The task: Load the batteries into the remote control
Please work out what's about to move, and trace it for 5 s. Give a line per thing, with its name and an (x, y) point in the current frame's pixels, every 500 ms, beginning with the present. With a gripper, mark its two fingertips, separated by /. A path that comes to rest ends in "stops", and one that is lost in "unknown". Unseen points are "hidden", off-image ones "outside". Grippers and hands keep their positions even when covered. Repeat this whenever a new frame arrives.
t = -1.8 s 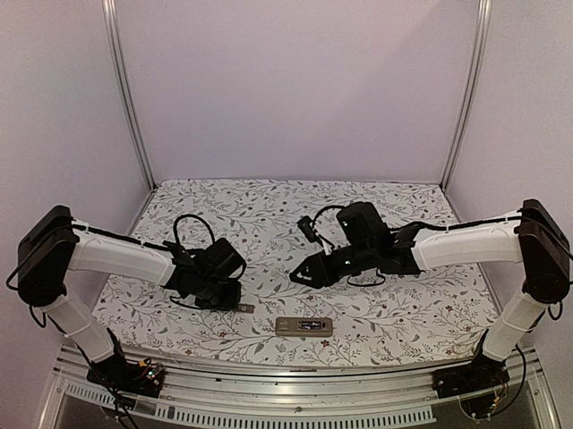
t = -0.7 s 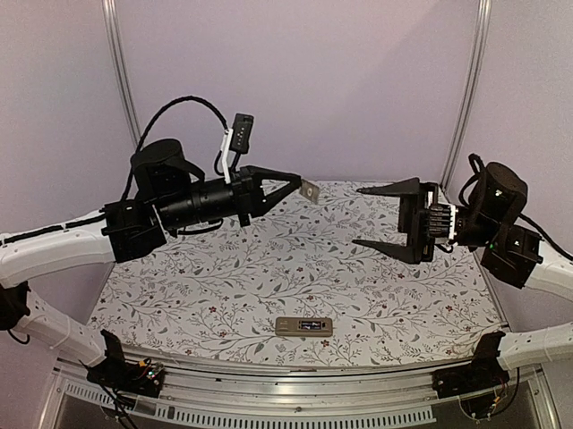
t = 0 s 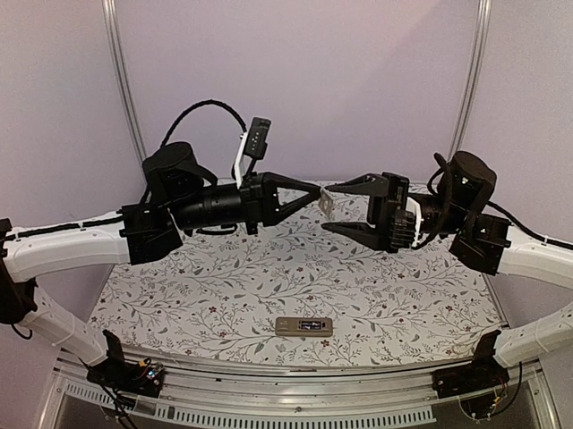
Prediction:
grey battery cover: (326, 203) (326, 204) (327, 195) (324, 190) hidden hidden (297, 230) (295, 215) stops
robot's left gripper: (319, 191)/(319, 191) (319, 191)/(319, 191) (304, 183)/(317, 196) (291, 189)/(311, 199) (304, 209)/(312, 213) (308, 216)/(309, 216) (293, 218)/(293, 218) (282, 203)/(282, 203) stops
robot's right gripper: (323, 225)/(326, 190) (318, 214)/(320, 195) (318, 202)/(321, 186) (306, 218)/(309, 207) (301, 223)/(304, 213) (300, 227)/(304, 217) (305, 237)/(316, 208) (304, 236)/(313, 207) (296, 225)/(302, 207) (293, 223)/(299, 206) (294, 218)/(299, 206)

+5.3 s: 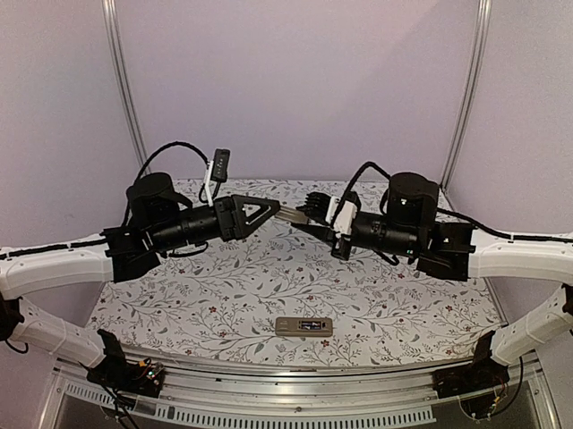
grey battery cover: (292, 215) (316, 279) (321, 306) (328, 313) (328, 309) (328, 303) (326, 305) (319, 314) (308, 323) stops
robot's left gripper: (266, 204)/(278, 204) (246, 268)/(263, 292) (263, 304)/(270, 339) (281, 314)/(283, 346) (285, 316)/(286, 340) (283, 318)/(284, 337) (285, 319)/(286, 337) (276, 318)/(279, 347) (265, 322)/(269, 350) stops
robot's right gripper: (294, 222)/(298, 210) (320, 285)/(321, 277) (326, 310)/(326, 303) (333, 315)/(332, 308) (333, 312)/(332, 304) (332, 310)/(332, 302) (332, 306)/(331, 297) (321, 316)/(320, 308) (312, 326)/(312, 318) stops

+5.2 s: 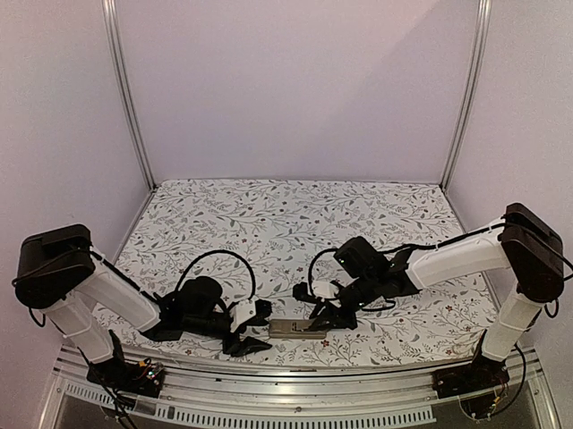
robot's right gripper: (312, 328)/(311, 320) (308, 329)/(308, 321) (309, 331)/(308, 323) (309, 329)/(309, 321) (309, 328)/(309, 320) (308, 328)/(308, 321) (307, 329)/(307, 321) (306, 329)/(307, 321) (305, 331)/(306, 320) (301, 335)/(303, 315) (298, 287)/(307, 273)

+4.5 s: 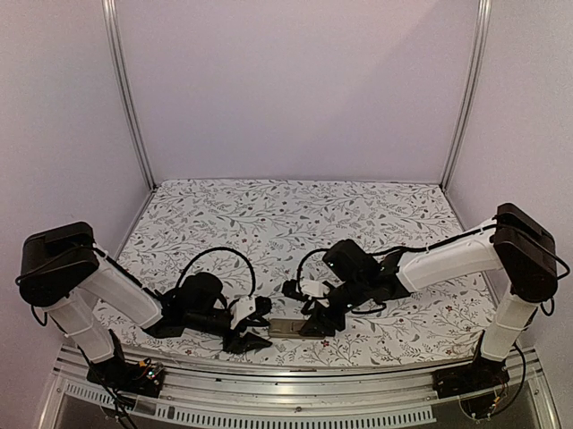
robot's right gripper: (301, 334)/(303, 315) (299, 281)/(309, 268) (316, 295)/(330, 296) (319, 316)/(330, 317) (317, 318)/(324, 319) (317, 322)/(322, 322) (316, 324)/(319, 325) (315, 328)/(318, 328) (311, 327)/(318, 327) (314, 322)/(322, 322) (317, 321)/(322, 321)

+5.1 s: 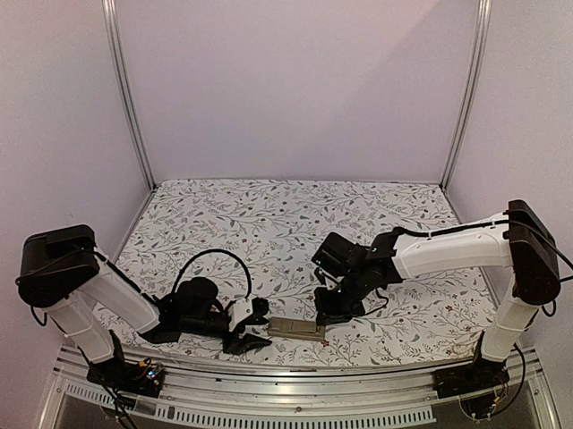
robot's left gripper: (268, 323)/(270, 343) (268, 323)/(270, 344) (268, 323)/(270, 344) (268, 323)/(271, 344) (268, 324)/(270, 344) (268, 324)/(270, 344) (268, 324)/(270, 344) (268, 324)/(270, 344) (265, 313)/(271, 343) (201, 247)/(223, 274) (196, 249)/(220, 270)
robot's right gripper: (318, 323)/(322, 323) (315, 325)/(318, 326) (319, 326)/(325, 326) (315, 327)/(317, 327) (315, 329)/(318, 329) (313, 320)/(319, 320) (301, 313)/(301, 313) (310, 328)/(310, 328) (283, 312)/(305, 304) (272, 340)/(283, 313) (276, 344)/(285, 318)

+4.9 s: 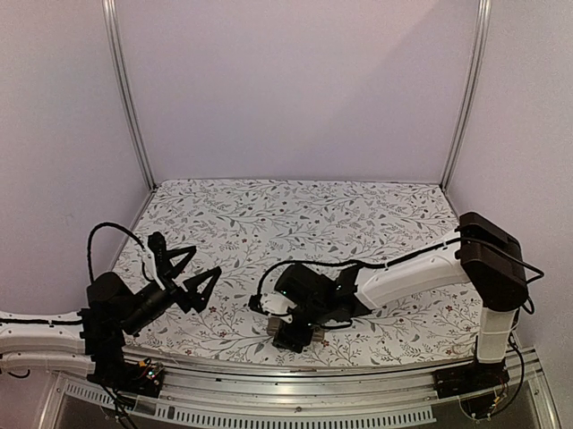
grey and white remote control: (295, 329) (292, 326) (286, 266) (265, 222) (259, 225) (261, 226) (262, 227) (270, 221) (264, 279) (261, 311) (261, 311)
robot's left gripper: (196, 249)/(220, 270) (199, 252)/(224, 273) (209, 239)/(230, 264) (247, 217)/(258, 261) (274, 219)/(274, 247) (274, 221)/(273, 249) (276, 224)/(275, 245) (271, 224)/(283, 236) (248, 291)/(260, 303) (250, 308)/(265, 323) (243, 249)/(271, 269)
robot's right gripper: (275, 345)/(285, 318) (275, 333)/(281, 317) (264, 264)/(273, 250) (244, 216)/(250, 199) (239, 224)/(242, 203) (244, 224)/(246, 203) (244, 224)/(247, 203) (270, 205)/(290, 173) (308, 188)/(339, 177) (309, 195)/(341, 184) (348, 187)/(379, 187)

